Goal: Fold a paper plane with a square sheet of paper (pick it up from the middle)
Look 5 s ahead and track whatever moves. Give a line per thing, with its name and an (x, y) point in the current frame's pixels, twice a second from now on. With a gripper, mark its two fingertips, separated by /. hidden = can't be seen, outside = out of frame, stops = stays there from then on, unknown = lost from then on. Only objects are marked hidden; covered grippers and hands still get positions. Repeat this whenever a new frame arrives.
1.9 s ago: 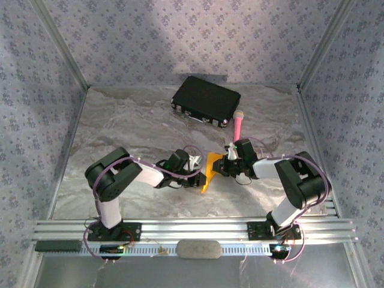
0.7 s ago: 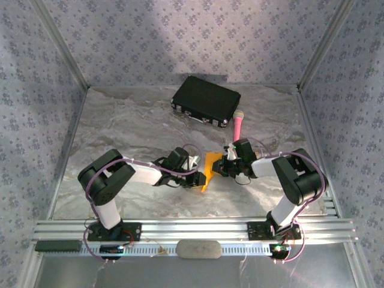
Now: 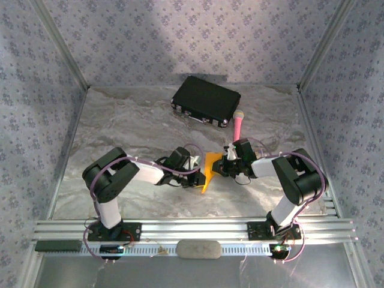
robot's left gripper: (207, 184)/(207, 184) (205, 185)/(206, 185) (205, 188)/(205, 188) (203, 191)/(203, 191) (201, 195)/(201, 195) (205, 186)/(205, 186) (214, 179)/(214, 179) (212, 182)/(212, 182) (208, 186)/(208, 186) (202, 193)/(202, 193) (195, 198)/(195, 198)

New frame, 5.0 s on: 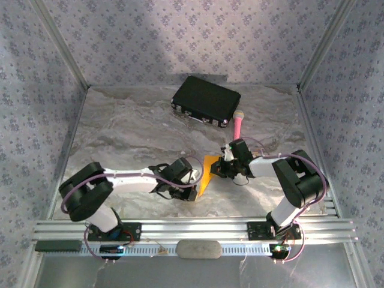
orange folded paper: (208, 172) (207, 175) (207, 178) stops
robot's left gripper: (195, 198)/(195, 198) (207, 179)/(207, 179) (206, 179)/(206, 179) (202, 187)/(202, 187) stops
robot's right gripper: (210, 172)/(210, 172) (210, 172)/(210, 172) (213, 169)/(213, 170) (212, 170)/(213, 171) (207, 180)/(207, 180) (210, 174)/(210, 174) (217, 165)/(217, 166) (223, 155)/(224, 155) (206, 179)/(206, 179) (206, 182)/(206, 182) (206, 187)/(206, 187)

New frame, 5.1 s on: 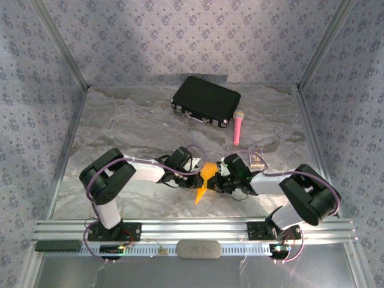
robot's left gripper: (203, 187)/(203, 187) (203, 187)/(203, 187) (203, 187)/(203, 187) (203, 187)/(203, 187) (203, 187)/(203, 187) (203, 187)/(203, 187) (203, 187)/(203, 187) (203, 185)/(203, 185) (195, 181)/(198, 181) (186, 185)/(191, 184) (189, 186)/(192, 185)
robot's right gripper: (206, 187)/(206, 187) (205, 187)/(205, 187) (204, 188)/(204, 189) (204, 190)/(204, 190) (206, 189)/(206, 189) (209, 174)/(209, 174) (217, 163)/(217, 163) (212, 168)/(212, 168) (210, 177)/(210, 177) (210, 178)/(212, 179) (210, 183)/(212, 184)

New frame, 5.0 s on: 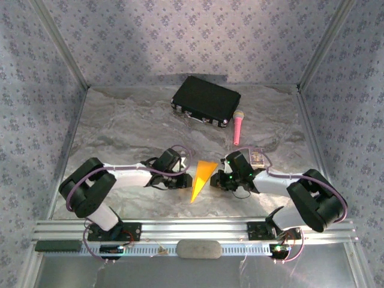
orange folded paper: (202, 176) (202, 176) (202, 176) (203, 177) (201, 175) (195, 164) (182, 169) (182, 169) (182, 169) (185, 168) (189, 164)
robot's left gripper: (189, 186)/(192, 185) (191, 187)/(194, 186) (193, 187)/(195, 187) (196, 188)/(199, 188) (199, 188)/(200, 188) (194, 176)/(194, 176) (179, 179)/(179, 179) (179, 179)/(180, 179) (178, 180)/(180, 180) (178, 179)/(183, 180) (180, 176)/(188, 177)
robot's right gripper: (210, 183)/(212, 184) (209, 186)/(210, 186) (208, 186)/(209, 186) (207, 186)/(208, 187) (206, 186)/(207, 187) (209, 185)/(210, 185) (212, 181)/(213, 181) (213, 181)/(214, 181) (213, 180)/(214, 181) (213, 180)/(214, 180) (217, 175)/(218, 176)

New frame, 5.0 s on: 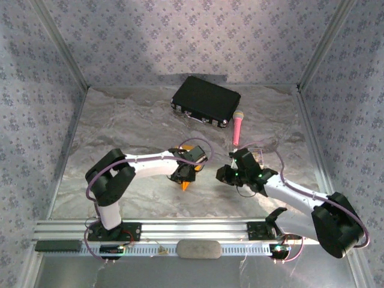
robot's left gripper: (180, 176)/(188, 177) (179, 170)/(190, 170) (150, 157)/(165, 153) (140, 152)/(154, 146) (170, 158)/(177, 155) (177, 158)/(178, 158) (175, 158)/(175, 158) (171, 162)/(174, 161) (157, 156)/(168, 152) (112, 140)/(130, 137) (108, 141)/(125, 139)
robot's right gripper: (217, 175)/(218, 176) (232, 160)/(239, 162) (257, 143)/(274, 146) (264, 138)/(280, 141) (262, 137)/(278, 140) (258, 138)/(274, 140) (254, 138)/(269, 139) (253, 138)/(269, 139) (256, 138)/(272, 139) (258, 140)/(273, 140) (256, 138)/(276, 139)

